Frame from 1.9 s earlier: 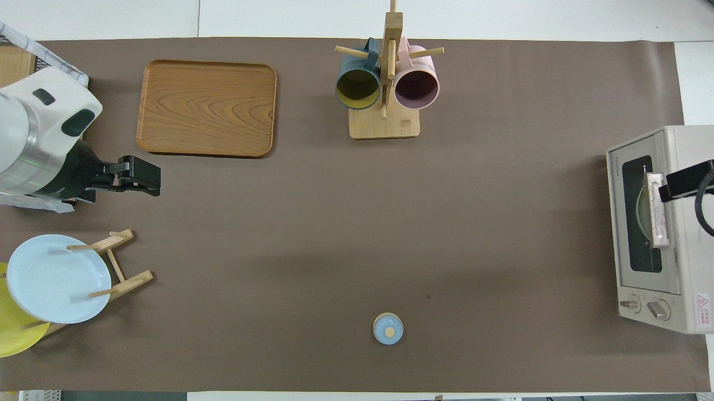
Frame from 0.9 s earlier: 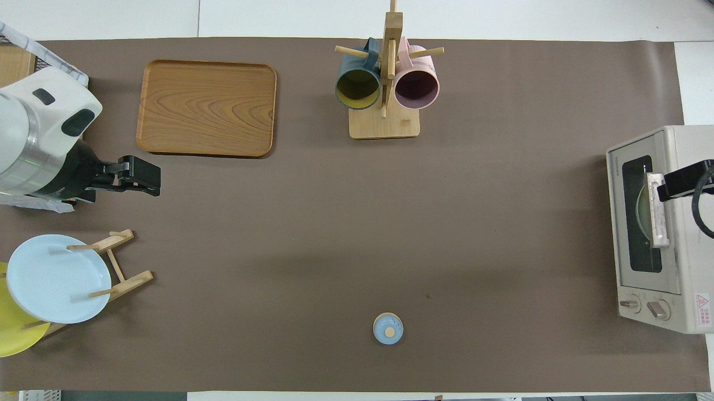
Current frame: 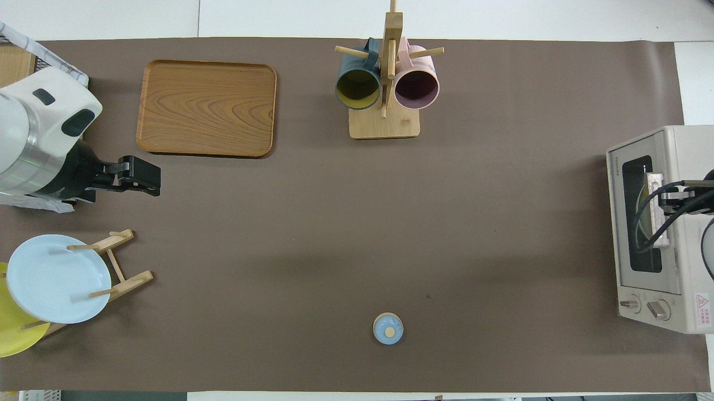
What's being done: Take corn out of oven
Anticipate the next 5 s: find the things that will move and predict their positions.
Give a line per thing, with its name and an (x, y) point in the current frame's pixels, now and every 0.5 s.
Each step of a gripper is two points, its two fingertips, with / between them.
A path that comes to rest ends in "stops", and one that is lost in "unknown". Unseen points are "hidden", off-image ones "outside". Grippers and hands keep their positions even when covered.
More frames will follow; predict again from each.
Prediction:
oven door with glass window: (644, 212) (644, 212) (644, 212) (643, 212) (618, 212) (588, 215) (580, 217) stops
robot's right gripper: (673, 210)/(673, 210) (666, 210)/(666, 210) (663, 213)/(663, 213) (661, 212)/(661, 212) (620, 212)/(620, 212) (554, 207)/(553, 207) (539, 209)/(538, 209) (531, 207)/(531, 207) (546, 207)/(526, 207) (608, 215)/(574, 214) (610, 217)/(583, 217)

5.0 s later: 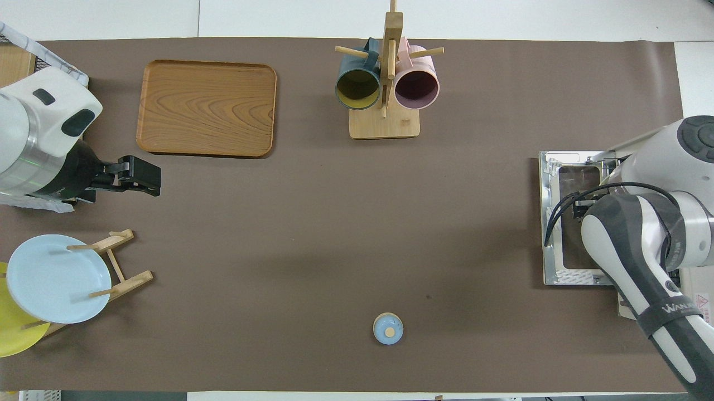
light green plate: hidden (637, 207) hidden hidden (403, 232) (394, 235) stops
yellow corn cob: hidden (625, 208) hidden hidden (409, 234) (400, 235) stops
robot's left gripper: (150, 185)/(89, 192) (150, 185)/(89, 192) (150, 185)/(89, 192) (150, 185)/(89, 192) (145, 184)/(84, 191) (138, 182)/(77, 191) (131, 179)/(71, 189) (148, 180)/(88, 188) (242, 190)/(187, 202) (361, 200)/(319, 219) (406, 209)/(371, 229)
robot's right gripper: (610, 218)/(582, 218) (602, 220)/(592, 221) (561, 210)/(560, 210) (442, 212)/(441, 212) (367, 229)/(366, 229) (361, 226)/(344, 222) (393, 199)/(388, 198) (477, 206)/(477, 206) (519, 221)/(518, 221) (535, 222)/(535, 222) (544, 219)/(544, 220)

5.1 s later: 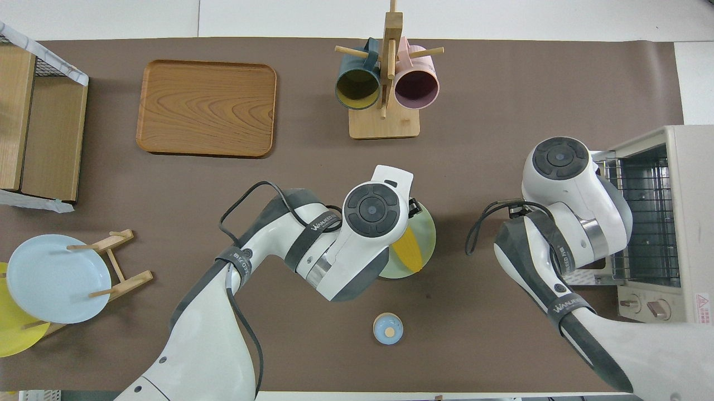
oven door with glass window: (579, 217) (614, 213) (644, 212) stops
yellow corn cob: (398, 234) (398, 234) (398, 234) (398, 233) (390, 222) (240, 136) (212, 102) stops
robot's left gripper: (407, 208)/(372, 228) (410, 213)/(375, 232) (403, 218)/(382, 229) (401, 216)/(380, 227) (335, 164)/(312, 173) (240, 115)/(215, 121) (217, 82)/(193, 84) (216, 86)/(194, 87) (217, 86)/(187, 86) (174, 85)/(124, 85) (118, 143)/(53, 148)
robot's right gripper: (552, 218)/(551, 218) (662, 212)/(661, 213) (665, 213)/(665, 213) (706, 200)/(677, 202) outside/(658, 198) (712, 190)/(649, 197) outside/(650, 198) (711, 192)/(648, 199) (710, 192)/(646, 199) (710, 192)/(646, 199) (713, 187)/(648, 194)

